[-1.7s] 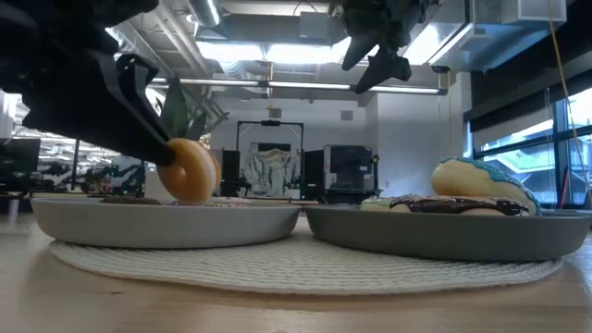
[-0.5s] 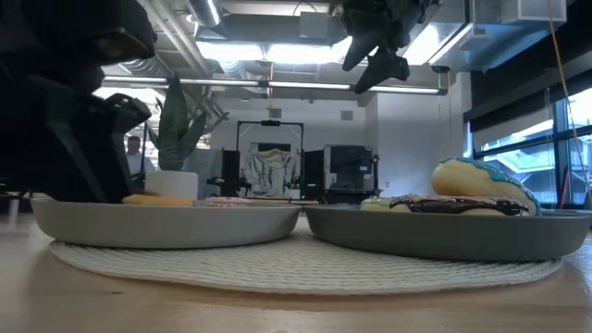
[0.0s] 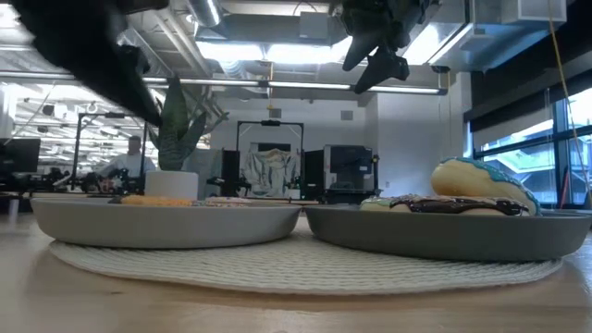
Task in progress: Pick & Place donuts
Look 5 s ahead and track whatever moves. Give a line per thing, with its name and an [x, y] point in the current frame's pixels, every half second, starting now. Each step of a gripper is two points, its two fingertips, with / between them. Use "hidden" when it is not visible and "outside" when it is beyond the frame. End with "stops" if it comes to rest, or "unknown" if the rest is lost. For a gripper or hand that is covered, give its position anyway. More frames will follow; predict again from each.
pink frosted donut: [227, 205] [227, 205] [227, 205] [227, 205] [227, 205] [227, 205] [227, 205] [225, 205] [231, 198] [273, 147] [300, 111]
robot's left gripper: [161, 128]/[150, 122] [212, 83]/[220, 67] [225, 110]/[238, 104] [239, 122]/[252, 112] [233, 128]/[253, 116] [221, 176]/[226, 179] [231, 191]/[231, 196] [227, 202]/[229, 211] [234, 200]/[234, 204] [290, 135]/[289, 137] [302, 109]/[297, 113]
robot's right gripper: [346, 71]/[357, 93] [349, 77]/[361, 96] [348, 83]/[363, 99] [349, 85]/[362, 99] [350, 88]/[362, 100] [345, 87]/[358, 97] [345, 87]/[358, 97] [345, 87]/[359, 97] [345, 88]/[359, 97] [363, 97]/[377, 106] [351, 76]/[369, 97]

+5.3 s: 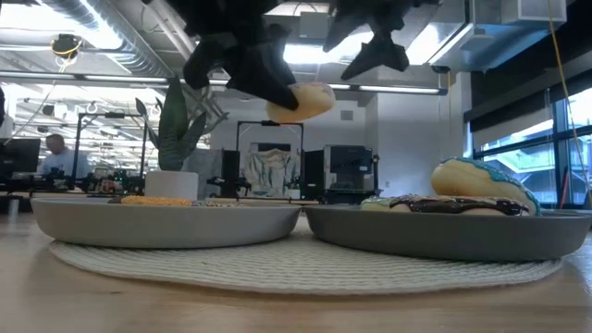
pink frosted donut: [301, 103] [299, 104] [301, 101] [302, 101] [303, 102] [308, 110] [331, 128] [358, 149] [360, 179] [361, 187] [364, 188]
robot's left gripper: [302, 102]/[297, 107] [301, 101]/[296, 106] [301, 101]/[296, 106] [303, 99]/[298, 104] [303, 100]/[297, 106] [288, 93]/[279, 103] [256, 84]/[252, 77] [249, 90]/[247, 80] stops
robot's right gripper: [327, 55]/[345, 80] [312, 91]/[336, 114] [307, 92]/[332, 118] [307, 93]/[325, 113] [311, 99]/[320, 109] [314, 103]/[323, 112] [344, 93]/[348, 105] [369, 118]/[378, 132] [362, 173]/[373, 183] [363, 175]/[375, 187] [364, 167]/[386, 188]

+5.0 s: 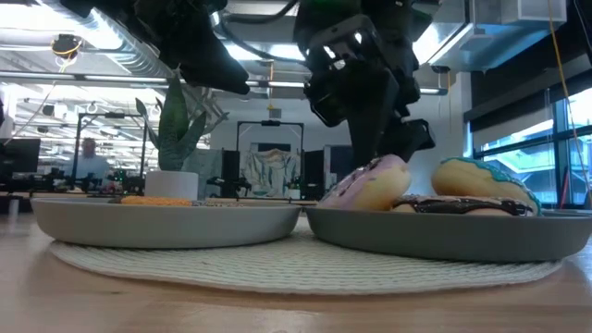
robot's left gripper: [249, 91]/[247, 81] [243, 92]/[243, 84] [202, 22]/[198, 2] [169, 56]/[168, 36] [162, 72]/[159, 51] [167, 89]/[165, 70] [167, 97]/[166, 79] stops
robot's right gripper: [364, 167]/[386, 188] [375, 134]/[387, 144] [381, 63]/[382, 77] [426, 61]/[416, 77] [454, 34]/[439, 58] [454, 31]/[440, 54] [450, 48]/[436, 71] [449, 52]/[439, 72] [448, 65]/[440, 83] [455, 72]/[449, 90] [451, 96]/[449, 109]

